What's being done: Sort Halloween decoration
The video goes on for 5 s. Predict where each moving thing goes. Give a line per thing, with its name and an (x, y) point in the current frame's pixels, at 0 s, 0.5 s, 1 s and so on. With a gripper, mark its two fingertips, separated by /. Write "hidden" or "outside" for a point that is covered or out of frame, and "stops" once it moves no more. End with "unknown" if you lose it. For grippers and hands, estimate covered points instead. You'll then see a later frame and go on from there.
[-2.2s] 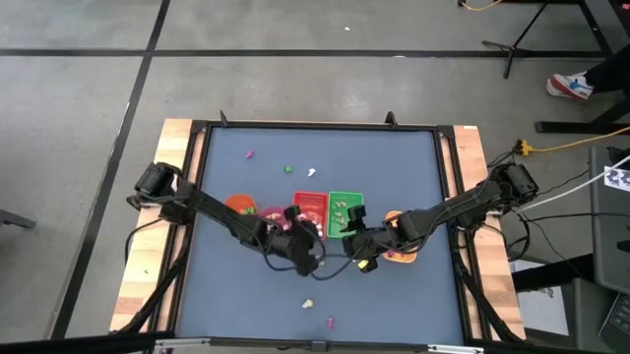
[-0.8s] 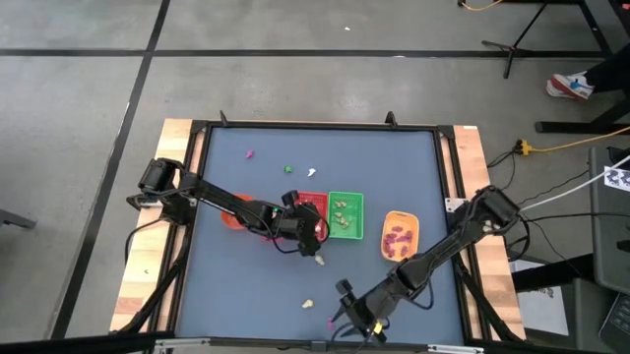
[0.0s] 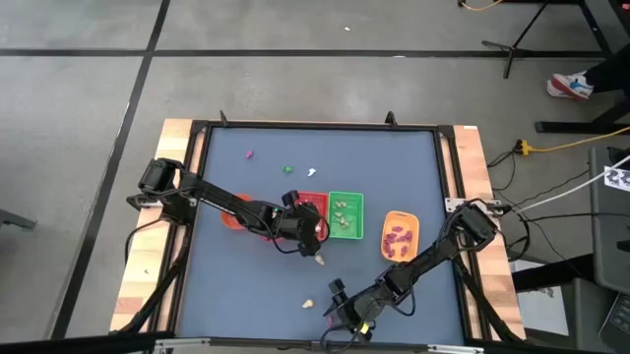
small purple toy: (330, 323) (330, 323) (330, 323) (330, 324) (331, 325) hidden hidden (384, 252) (392, 248) stops
robot's right gripper: (330, 329)/(324, 316) (331, 330)/(324, 317) (329, 333)/(322, 320) (329, 331)/(324, 321) (328, 330)/(324, 323) (335, 325)/(331, 318) (357, 296)/(353, 289) (388, 253)/(384, 246) (397, 249)/(394, 242) (398, 252)/(391, 238) (399, 252)/(391, 237)

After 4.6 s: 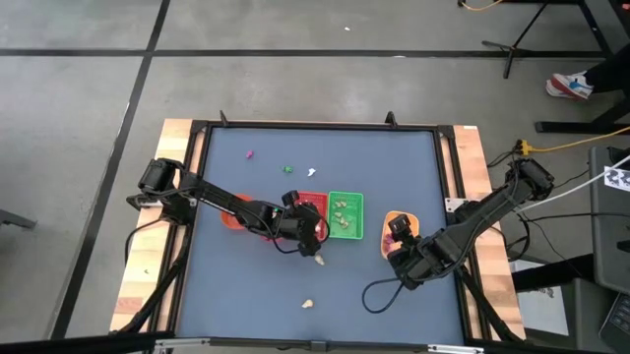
cream toy skull: (307, 304) (307, 304) (307, 304) (307, 304) (307, 304) (307, 304) (307, 304) (308, 304) (308, 304) (306, 298) (303, 288)
robot's left gripper: (316, 214)/(319, 222) (317, 214)/(320, 222) (330, 223)/(334, 236) (321, 276)/(319, 291) (311, 297)/(309, 313) (315, 296)/(314, 311) (313, 298)/(312, 313) (312, 301)/(311, 310) (312, 303)/(311, 308) (311, 300)/(311, 306) (299, 268)/(299, 273)
robot's right gripper: (399, 252)/(391, 237) (399, 252)/(391, 237) (399, 252)/(391, 237) (397, 254)/(390, 239) (394, 256)/(387, 241) (394, 256)/(387, 241) (394, 256)/(387, 241) (394, 256)/(387, 241) (394, 256)/(387, 241) (393, 257)/(386, 242) (385, 264)/(379, 248)

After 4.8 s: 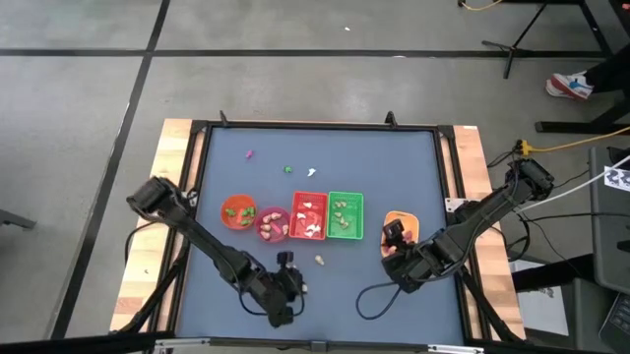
cream toy skull: (303, 288) hidden hidden hidden hidden hidden hidden hidden hidden hidden (277, 225)
cream toy skull: (319, 260) (319, 260) (319, 260) (319, 260) (319, 260) (319, 260) (319, 260) (319, 258) (318, 256) (311, 264) (290, 265)
robot's left gripper: (307, 287)/(307, 293) (289, 239)/(289, 244) (281, 219)/(282, 224) (278, 213)/(280, 222) (278, 212)/(280, 222) (278, 212)/(281, 222) (278, 212)/(281, 222) (278, 213)/(281, 222) (278, 213)/(281, 222) (275, 215)/(278, 225) (268, 217)/(271, 227)
robot's right gripper: (389, 261)/(382, 245) (373, 274)/(367, 257) (354, 289)/(351, 269) (334, 292)/(334, 274) (323, 279)/(329, 264) (316, 271)/(323, 257) (314, 265)/(322, 252) (315, 262)/(321, 252) (317, 258)/(319, 255) (315, 262)/(317, 258) (292, 274)/(293, 269)

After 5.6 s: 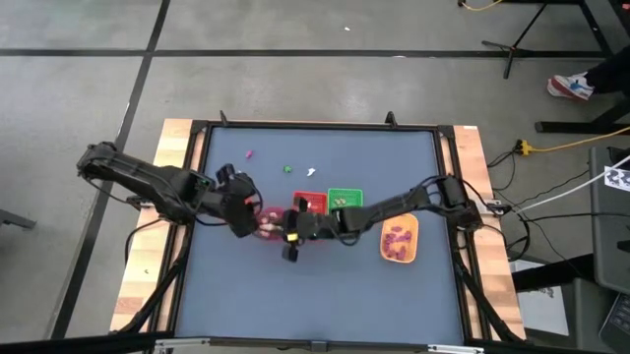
robot's left gripper: (257, 194)/(261, 204) (252, 184)/(256, 195) (252, 185)/(256, 195) (260, 170)/(265, 179) (287, 162)/(291, 170) (285, 163)/(287, 171) (289, 161)/(291, 169) (292, 162)/(293, 170) (290, 160)/(291, 168) (290, 161)/(291, 169) (288, 166)/(289, 174)
robot's right gripper: (271, 233)/(272, 228) (270, 223)/(271, 217) (269, 228)/(272, 215) (293, 227)/(293, 212) (338, 224)/(337, 207) (375, 197)/(378, 180) (389, 188)/(395, 174) (379, 191)/(385, 179) (372, 195)/(377, 184) stops

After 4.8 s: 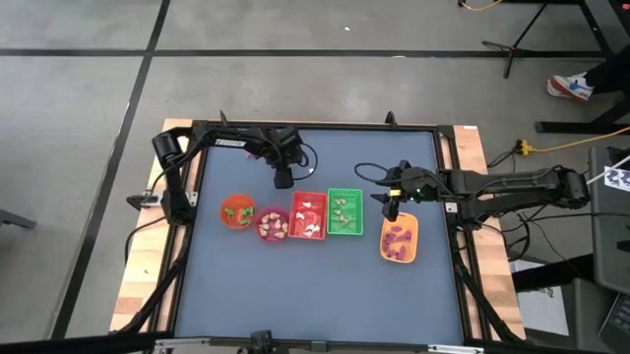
robot's left gripper: (289, 166)/(290, 174) (288, 167)/(289, 173) (288, 168)/(288, 172) (288, 168)/(288, 172) (288, 169)/(288, 170) (285, 166)/(285, 167) (256, 186)/(257, 187) (246, 208)/(246, 209) (238, 204)/(240, 208) (238, 202)/(241, 211) (250, 200)/(253, 209)
robot's right gripper: (371, 195)/(375, 184) (371, 194)/(376, 183) (371, 194)/(376, 183) (371, 194)/(376, 183) (371, 194)/(376, 183) (371, 194)/(376, 183) (371, 194)/(376, 183) (371, 194)/(376, 183) (372, 195)/(377, 183) (371, 194)/(376, 183) (343, 178)/(348, 166)

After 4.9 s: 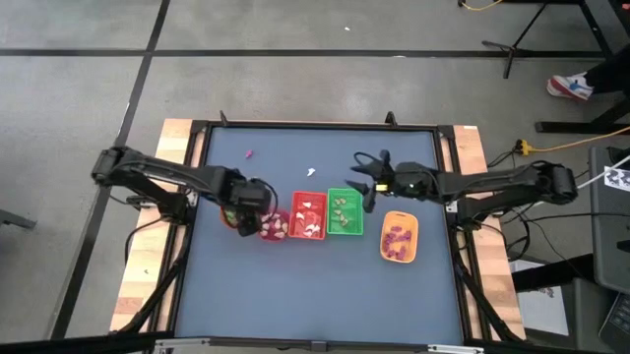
robot's left gripper: (246, 201)/(249, 210) (258, 197)/(261, 206) (260, 198)/(263, 206) (260, 198)/(264, 207) (265, 196)/(270, 205) (276, 178)/(282, 186) (301, 158)/(307, 165) (314, 159)/(319, 165) (312, 169)/(316, 174) stops
robot's right gripper: (348, 182)/(353, 170) (321, 168)/(325, 156) (306, 167)/(308, 156) (308, 177)/(308, 166) (309, 175)/(310, 164) (312, 173)/(313, 161) (335, 182)/(335, 167) (356, 216)/(353, 200) (359, 229)/(355, 213) stops

